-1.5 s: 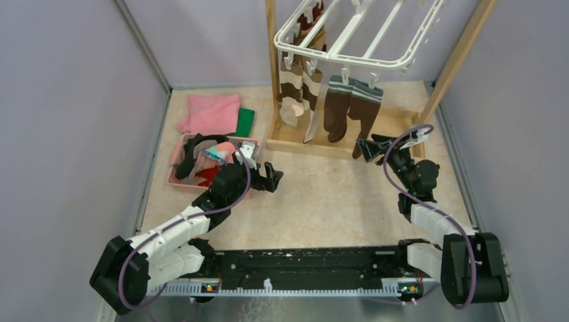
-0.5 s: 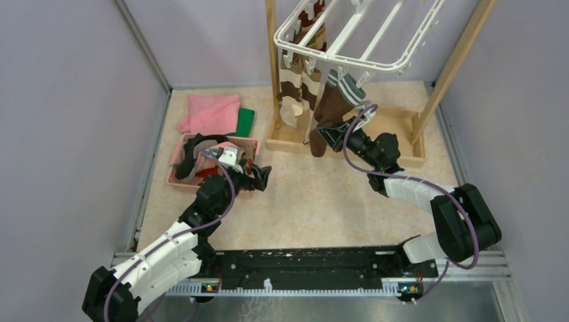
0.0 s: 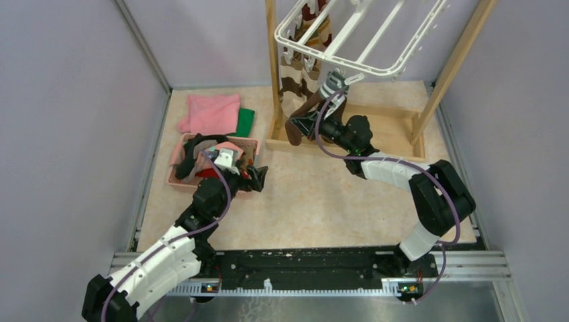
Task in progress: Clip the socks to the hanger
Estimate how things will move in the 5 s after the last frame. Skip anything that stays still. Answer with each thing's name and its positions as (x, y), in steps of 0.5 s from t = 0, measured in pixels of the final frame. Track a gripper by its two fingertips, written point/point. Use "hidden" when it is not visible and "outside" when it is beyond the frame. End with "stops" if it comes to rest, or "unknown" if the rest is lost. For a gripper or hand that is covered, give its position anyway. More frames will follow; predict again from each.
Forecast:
brown sock with grey cuff: (315, 109) (329, 110) (342, 112) (352, 114) (343, 115) (335, 115) (326, 116) (316, 116) (314, 116) (313, 115) (312, 110)
brown sock with grey cuff: (329, 103) (335, 103) (340, 102) (343, 101) (331, 101) (320, 100) (315, 100) (315, 100) (316, 100) (309, 94) (303, 93)
brown and cream striped sock: (291, 86) (291, 90) (292, 93) (293, 95) (293, 90) (293, 86) (290, 84) (286, 85) (286, 84) (290, 74) (294, 71)
brown and cream striped sock: (308, 94) (310, 98) (312, 102) (313, 104) (309, 99) (305, 93) (303, 90) (302, 89) (302, 88) (299, 83) (301, 82)
maroon and olive striped socks: (315, 34) (313, 34) (311, 34) (310, 34) (317, 34) (323, 34) (325, 34) (325, 34) (328, 34) (337, 37) (352, 47)
robot's left gripper: (243, 160)/(266, 167) (241, 160)/(265, 166) (255, 146)/(271, 150) (282, 78)/(291, 80) (301, 59)/(309, 60) (301, 46)/(309, 47) (279, 65)/(292, 66) (270, 58)/(280, 61) (285, 42)/(290, 43) (289, 31)/(294, 31) (280, 46)/(290, 47)
robot's right gripper: (289, 119)/(290, 118) (286, 126)/(288, 124) (308, 135)/(318, 123) (325, 126)/(330, 122) (326, 123)/(327, 122) (316, 126)/(317, 125) (301, 121)/(302, 119) (293, 122)/(294, 121) (294, 122)/(295, 121) (294, 121)/(295, 120) (288, 129)/(299, 114)

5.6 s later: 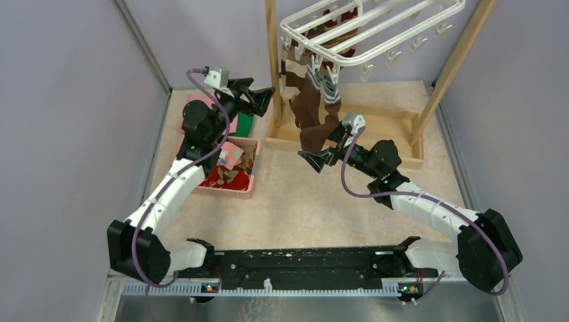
brown sock with grey cuff: (324, 119) (328, 126) (330, 130) (327, 125) (326, 122) (326, 119) (323, 115) (322, 115) (325, 116) (331, 117) (335, 117)
robot's left gripper: (252, 79)/(273, 87) (244, 123)/(265, 132) (239, 137)/(261, 145) (233, 143)/(256, 147) (226, 150)/(250, 151) (240, 152)/(261, 157) (265, 130)/(280, 146) (267, 112)/(282, 131) (270, 111)/(284, 132) (288, 98)/(295, 122) (311, 95)/(313, 116)
robot's right gripper: (298, 151)/(312, 129) (306, 164)/(321, 142) (317, 172)/(333, 146) (320, 173)/(337, 149) (316, 177)/(331, 154) (315, 177)/(330, 155) (318, 155)/(338, 133) (313, 110)/(334, 90) (313, 99)/(325, 91) (331, 90)/(333, 88) (331, 93)/(334, 91)

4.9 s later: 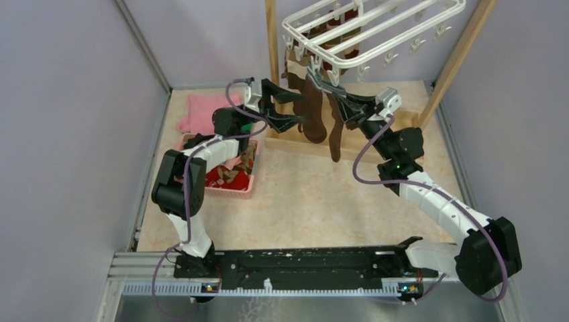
brown sock with grey cuff: (336, 117) (333, 117) (333, 117) (327, 117) (331, 117) (331, 118) (331, 117) (332, 116) (331, 114) (329, 113) (324, 112)
robot's left gripper: (304, 96)/(306, 116) (317, 84)/(320, 104) (325, 89)/(326, 93) (326, 90)/(326, 90) (326, 90)/(326, 90) (327, 90)/(327, 90) (327, 90)/(327, 90) (327, 90)/(327, 90) (327, 90)/(327, 90) (327, 86)/(327, 86) (326, 84)/(326, 84)
robot's right gripper: (333, 92)/(335, 90) (331, 94)/(333, 92) (330, 95)/(332, 93) (329, 102)/(346, 85) (323, 94)/(340, 77) (321, 79)/(339, 63) (321, 75)/(335, 62) (322, 72)/(334, 60) (325, 68)/(329, 64) stops

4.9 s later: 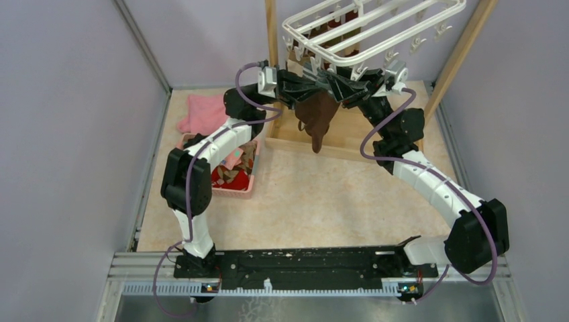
pink sock with teal patches: (220, 156) (220, 156) (220, 156) (220, 156) (220, 156) (220, 156) (220, 156) (220, 156) (221, 155) (222, 151) (231, 148)
robot's left gripper: (326, 85)/(326, 85) (326, 83)/(326, 83) (323, 84)/(324, 93) (307, 92)/(310, 109) (266, 129)/(284, 146) (238, 149)/(257, 150) (215, 157)/(225, 151) (210, 166)/(222, 158) (218, 157)/(218, 157) (220, 155)/(220, 155) (226, 136)/(226, 136)
robot's right gripper: (324, 69)/(329, 64) (318, 75)/(335, 58) (323, 97)/(344, 75) (329, 122)/(351, 101) (333, 157)/(354, 139) (328, 165)/(348, 149) (327, 163)/(346, 148) (327, 163)/(346, 148) (327, 163)/(346, 148) (327, 164)/(346, 148) (316, 170)/(328, 149)

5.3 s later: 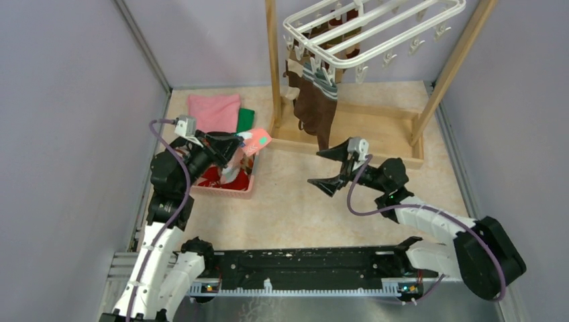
pink sock with teal patches: (244, 150) (264, 165) (275, 179) (276, 180) (278, 181) (279, 182) (287, 183) (299, 187) (301, 194) stops
robot's left gripper: (241, 137)/(241, 137) (264, 153)/(264, 153) (290, 167)/(290, 167) (295, 168)/(295, 168) (301, 170)/(301, 170) (302, 170)/(302, 170) (281, 159)/(285, 184) (294, 169)/(301, 199) (300, 174)/(304, 194) (305, 187)/(305, 187) (303, 186)/(303, 186)
robot's right gripper: (308, 179)/(316, 153) (312, 185)/(319, 155) (314, 194)/(321, 162) (309, 195)/(314, 168) (310, 187)/(313, 174) (309, 181)/(310, 178) (314, 177)/(314, 174) (312, 181)/(311, 178) (310, 185)/(310, 183) (310, 186)/(310, 183) (312, 192)/(311, 168)

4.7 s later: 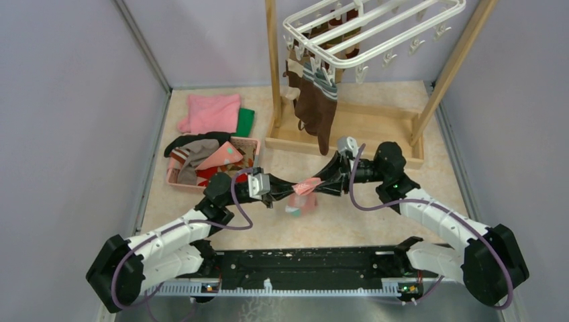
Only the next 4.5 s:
robot's right gripper: (311, 188)/(310, 180) (313, 190)/(312, 165) (324, 170)/(332, 140) (347, 114)/(371, 85) (348, 90)/(369, 67) (356, 82)/(370, 64) (360, 77)/(368, 66) (357, 80)/(362, 69) (356, 83)/(366, 66) (363, 80)/(375, 62)

